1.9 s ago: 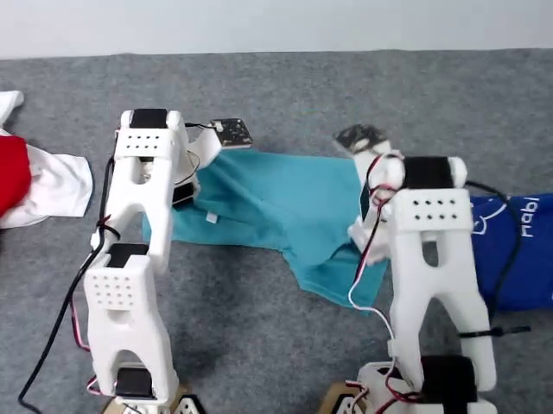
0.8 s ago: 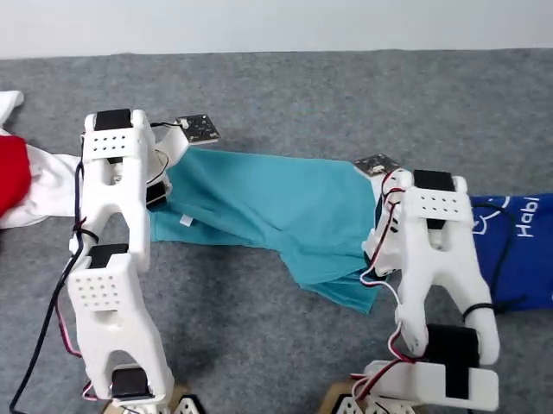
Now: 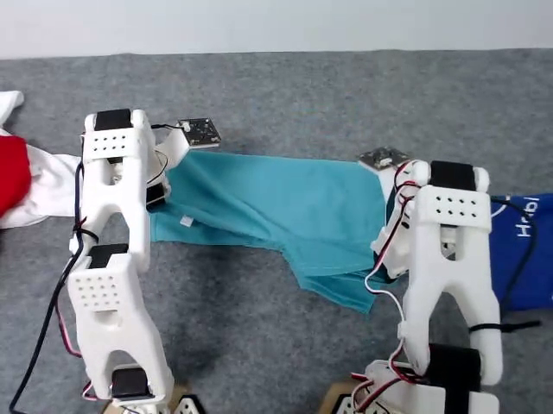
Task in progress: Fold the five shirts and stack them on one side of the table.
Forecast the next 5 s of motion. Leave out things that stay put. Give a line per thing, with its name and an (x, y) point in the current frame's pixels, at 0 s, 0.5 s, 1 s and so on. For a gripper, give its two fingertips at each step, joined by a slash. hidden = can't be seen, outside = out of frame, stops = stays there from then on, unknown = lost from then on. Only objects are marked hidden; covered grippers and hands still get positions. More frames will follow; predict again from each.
teal shirt: (287, 215) (286, 217) (287, 219) (289, 221) (290, 223) (292, 225) (292, 226) (276, 219) (272, 217) stops
left gripper: (154, 199)/(150, 194) (154, 199)/(150, 194) (157, 201)/(154, 196) (164, 205)/(161, 200) (166, 206)/(164, 201) (167, 207)/(165, 202) (168, 204)/(166, 199) (144, 148)/(140, 145) (140, 143)/(130, 142) (143, 156)/(127, 155) (104, 167)/(87, 169)
right gripper: (391, 274)/(397, 270) (376, 302)/(380, 296) (373, 305)/(377, 299) (376, 293)/(380, 283) (358, 314)/(361, 299) (343, 338)/(343, 319) (347, 293)/(357, 278) (353, 244)/(370, 238) (358, 232)/(377, 228) (363, 228)/(382, 225) (345, 221)/(365, 219)

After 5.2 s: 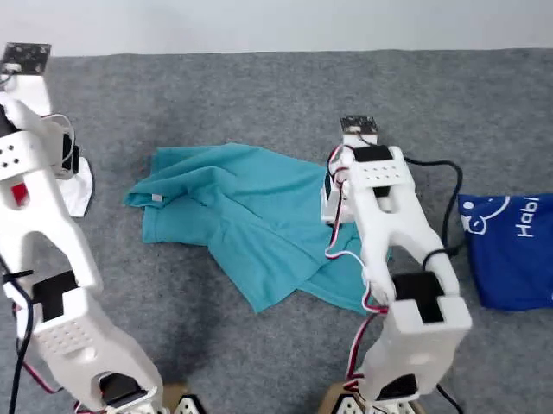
teal shirt: (272, 216) (272, 216) (272, 216) (272, 216) (273, 216) (278, 212) (283, 209) (287, 205) (290, 203) stops
left gripper: (77, 171)/(62, 175) (77, 171)/(62, 175) (77, 171)/(62, 175) (78, 173)/(63, 177) (81, 181)/(67, 183) (81, 181)/(67, 183) (81, 181)/(67, 183) (81, 181)/(67, 183) (82, 181)/(68, 183) (83, 181)/(68, 183) (75, 184)/(60, 186)
right gripper: (332, 218)/(352, 216) (325, 191)/(346, 190) (333, 206)/(353, 203) (343, 209)/(359, 207) (360, 194)/(366, 194) (379, 189)/(385, 189) (384, 177)/(391, 177) (390, 165)/(397, 165) (381, 161)/(393, 160) (356, 171)/(376, 166) (343, 216)/(358, 206)

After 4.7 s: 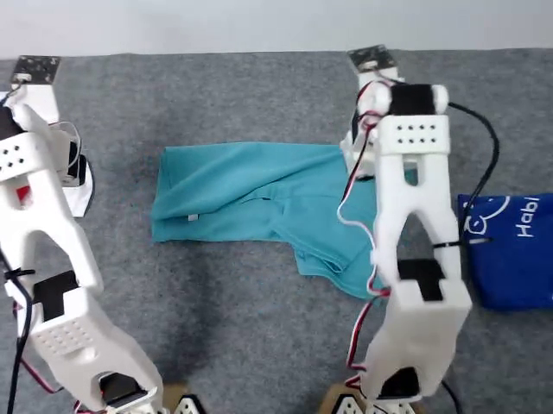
left gripper: (83, 181)/(68, 183) (70, 186)/(55, 188) (65, 188)/(50, 191) (65, 188)/(50, 191) (65, 189)/(51, 192) (67, 191)/(52, 193) (69, 195)/(54, 198) (70, 197)/(55, 198) (77, 193)/(62, 194) stops
right gripper: (359, 179)/(378, 173) (332, 241)/(345, 227) (326, 270)/(334, 252) (328, 268)/(334, 254) (332, 264)/(337, 255) (339, 264)/(342, 257) (352, 266)/(356, 259) (371, 268)/(374, 261) (379, 287)/(385, 275) (381, 293)/(388, 277) (363, 270)/(372, 255)

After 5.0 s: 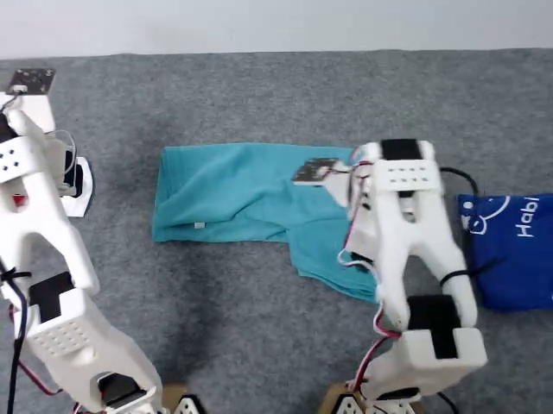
left gripper: (79, 193)/(64, 194) (140, 173)/(124, 169) (187, 177)/(170, 170) (180, 173)/(165, 166) (173, 168)/(159, 162) (166, 164)/(154, 159) (174, 182)/(166, 177) (168, 174)/(162, 170) (170, 166)/(160, 162) (178, 180)/(165, 172) (182, 202)/(167, 188)
right gripper: (363, 270)/(372, 255) (365, 257)/(378, 244) (424, 274)/(433, 258) (424, 284)/(435, 269) (424, 293)/(438, 280) (424, 303)/(441, 292) stops

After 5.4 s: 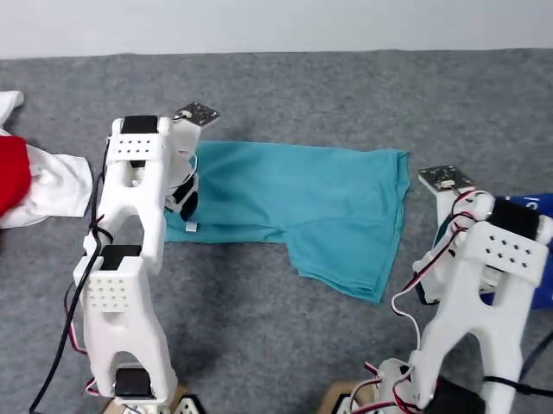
left gripper: (186, 219)/(168, 200) (194, 224)/(168, 202) (176, 210)/(169, 204) (197, 229)/(185, 215) (182, 239)/(162, 217) (183, 216)/(163, 197) (140, 194)/(120, 181) (109, 198)/(86, 193) (101, 199)/(77, 197) (106, 199)/(83, 197) (107, 199)/(84, 197)
right gripper: (424, 303)/(441, 292) (401, 308)/(416, 297) (401, 308)/(416, 297) (401, 308)/(416, 297) (401, 308)/(416, 297) (397, 285)/(414, 276) (370, 273)/(389, 269) (367, 273)/(388, 275) (361, 273)/(383, 276) (354, 272)/(377, 274) (346, 272)/(369, 272)

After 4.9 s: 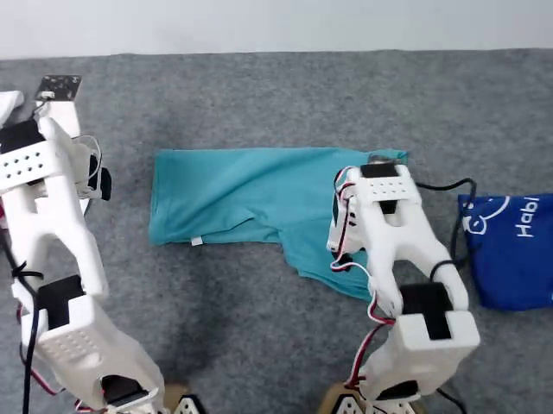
left gripper: (107, 199)/(84, 197) (107, 199)/(84, 197) (107, 199)/(84, 197) (107, 199)/(84, 197) (108, 199)/(85, 197) (110, 201)/(87, 199) (112, 205)/(89, 202) (106, 201)/(82, 201) (109, 226)/(84, 226) (111, 231)/(87, 233) (111, 231)/(87, 233)
right gripper: (346, 270)/(369, 271) (349, 279)/(368, 277) (356, 280)/(365, 279) (367, 282)/(374, 282) (374, 292)/(381, 292) (370, 286)/(381, 286) (361, 268)/(380, 268) (362, 276)/(382, 271) (365, 290)/(379, 277) (356, 299)/(366, 280) (351, 298)/(360, 280)

